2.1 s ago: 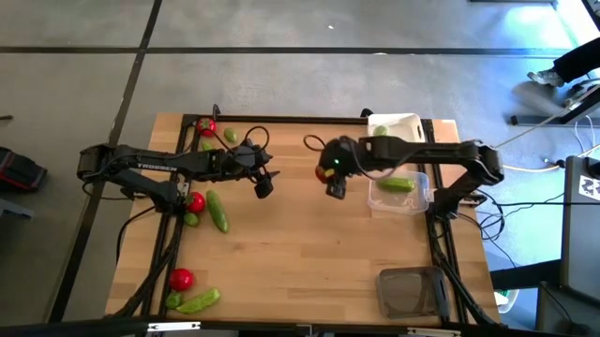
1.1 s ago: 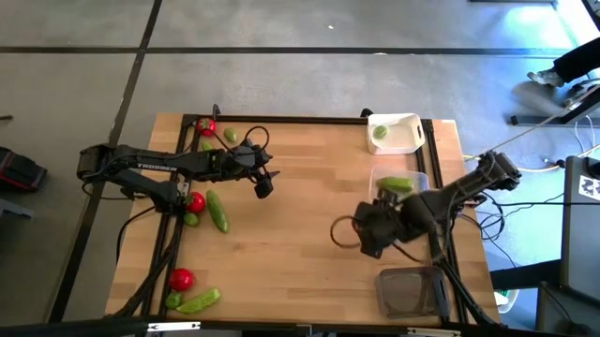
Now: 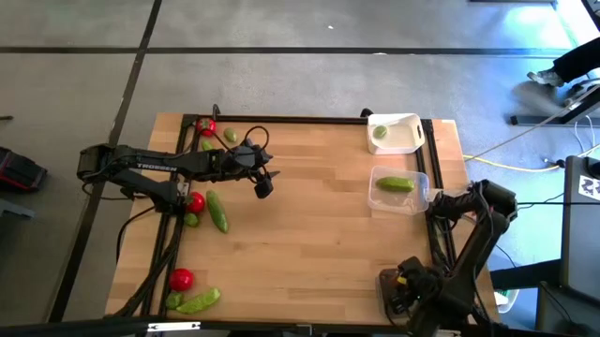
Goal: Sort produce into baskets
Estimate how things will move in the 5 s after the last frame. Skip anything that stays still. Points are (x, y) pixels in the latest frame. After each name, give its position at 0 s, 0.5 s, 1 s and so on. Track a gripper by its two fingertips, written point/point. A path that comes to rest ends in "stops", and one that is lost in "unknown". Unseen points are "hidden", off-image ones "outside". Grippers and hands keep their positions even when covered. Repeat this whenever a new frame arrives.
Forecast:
robot's left gripper: (273, 158)/(279, 172) (273, 158)/(279, 172) (273, 158)/(279, 172) (273, 159)/(279, 173) (269, 160)/(275, 175) (240, 167)/(244, 182) (219, 168)/(222, 183) (217, 166)/(219, 181) (219, 158)/(217, 172) (220, 161)/(218, 168) (235, 153)/(235, 161)
robot's right gripper: (402, 289)/(416, 282) (412, 283)/(427, 276) (416, 286)/(437, 276) (411, 291)/(432, 277) (368, 271)/(383, 250) (348, 226)/(361, 206) (340, 178)/(354, 165) (348, 168)/(365, 154) (347, 170)/(364, 155) stops

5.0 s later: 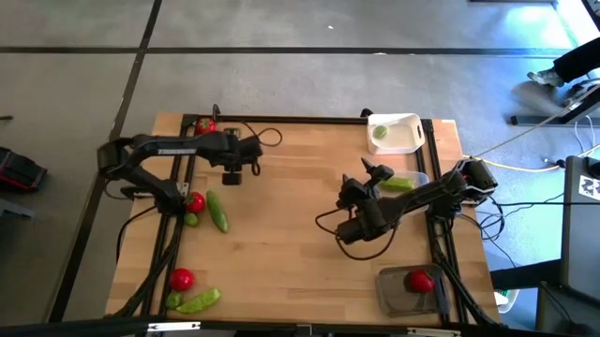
short green cucumber: hidden (253, 158) (266, 173) (271, 179) (280, 180) (284, 178) (286, 177) (289, 176) (309, 173) (350, 171) (380, 178)
robot's left gripper: (237, 153)/(237, 161) (254, 155)/(256, 165) (271, 171)/(271, 182) (273, 176)/(272, 187) (282, 177)/(282, 187) (285, 174)/(286, 184) (288, 173)/(289, 183) (289, 170)/(290, 183) (273, 169)/(275, 184) stops
robot's right gripper: (346, 174)/(363, 159) (349, 179)/(364, 163) (342, 187)/(354, 169) (313, 196)/(320, 176) (295, 189)/(301, 168) (285, 190)/(290, 169) (283, 186)/(287, 168) (284, 181)/(285, 174) (303, 175)/(305, 168) (353, 177)/(356, 170) (384, 186)/(389, 180)

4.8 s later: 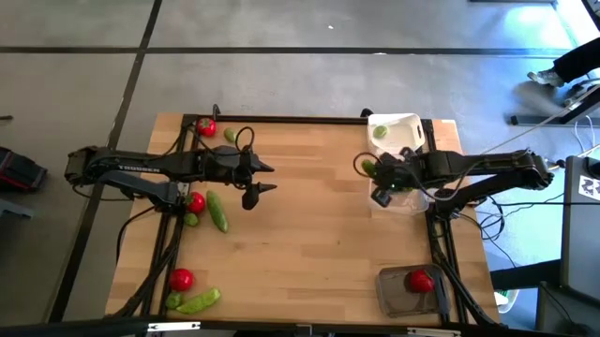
short green cucumber: (372, 171) (388, 186) (392, 190) hidden hidden hidden (397, 191) stops
robot's left gripper: (274, 172)/(276, 187) (274, 172)/(276, 187) (274, 172)/(276, 187) (274, 172)/(276, 187) (274, 172)/(276, 187) (273, 174)/(275, 189) (272, 191)/(270, 207) (260, 202)/(255, 219) (231, 209)/(225, 224) (224, 211)/(215, 225) (222, 208)/(213, 220)
robot's right gripper: (377, 180)/(381, 174) (392, 193)/(397, 187) (393, 196)/(397, 190) (393, 198)/(398, 193) (391, 199)/(399, 190) (387, 192)/(396, 182) (358, 198)/(365, 185) (351, 210)/(355, 195) stops

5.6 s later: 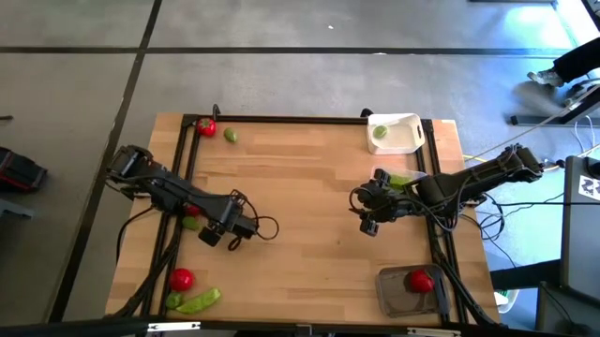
long green cucumber: hidden hidden (272, 195) (288, 185) (304, 184) (307, 192) (306, 193) (317, 187) (361, 179) (372, 183) (384, 187)
robot's left gripper: (229, 213)/(223, 222) (252, 205)/(249, 216) (277, 190)/(276, 202) (291, 180)/(291, 193) (309, 179)/(309, 193) (311, 186)/(311, 200) (311, 183)/(310, 201) (287, 185)/(287, 203) (282, 186)/(283, 204) stops
robot's right gripper: (350, 209)/(355, 194) (346, 208)/(350, 194) (330, 209)/(339, 186) (306, 203)/(312, 182) (298, 201)/(303, 182) (296, 199)/(299, 184) (297, 196)/(299, 186) (309, 191)/(312, 181) (356, 186)/(359, 177) (383, 188)/(388, 180) (390, 194)/(395, 187)

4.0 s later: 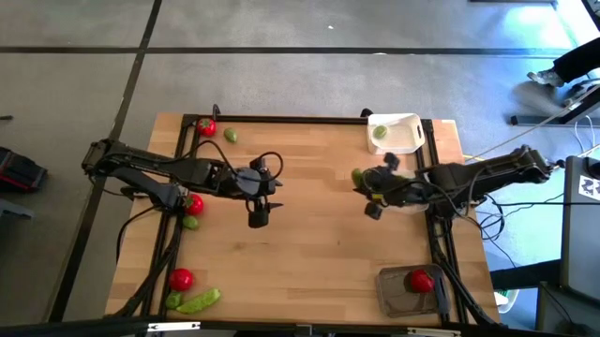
long green cucumber: (361, 179) (372, 183) (384, 187) (389, 189) (390, 192) (392, 196) stops
robot's left gripper: (282, 186)/(283, 204) (282, 186)/(283, 204) (282, 186)/(282, 204) (282, 186)/(282, 205) (282, 186)/(282, 205) (282, 186)/(282, 205) (271, 172)/(276, 189) (250, 138)/(261, 150) (231, 116)/(244, 125) (227, 123)/(239, 131) (225, 131)/(238, 139)
robot's right gripper: (356, 186)/(359, 177) (383, 188)/(388, 180) (390, 194)/(395, 187) (392, 201)/(395, 194) (391, 204)/(397, 191) (377, 197)/(383, 185) (339, 194)/(344, 181) (326, 198)/(330, 185) stops

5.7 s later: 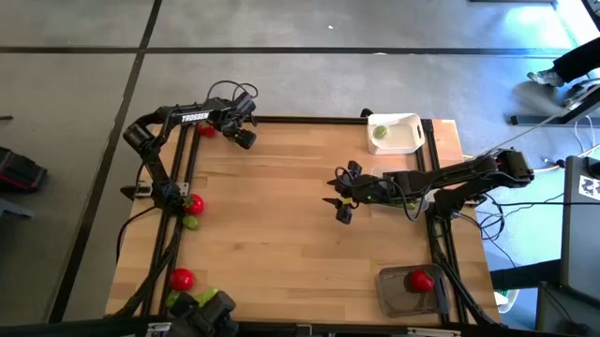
small green oval fruit: (231, 135) (231, 135) hidden hidden (284, 169) (295, 177) (300, 180) (303, 183) (308, 179) (322, 165) (336, 151)
robot's left gripper: (227, 132)/(239, 140) (229, 133)/(237, 139) (244, 142)/(250, 150) (262, 151)/(266, 161) (284, 165)/(286, 176) (294, 173)/(295, 184) (298, 173)/(299, 184) (301, 176)/(302, 187) (301, 175)/(302, 186) (291, 163)/(294, 177) (265, 148)/(273, 162)
robot's right gripper: (323, 197)/(327, 184) (323, 198)/(327, 184) (323, 198)/(327, 184) (323, 197)/(326, 184) (316, 199)/(320, 180) (308, 197)/(309, 176) (301, 192)/(303, 173) (297, 189)/(298, 172) (298, 186)/(299, 176) (301, 178)/(304, 168) (320, 159)/(325, 149)

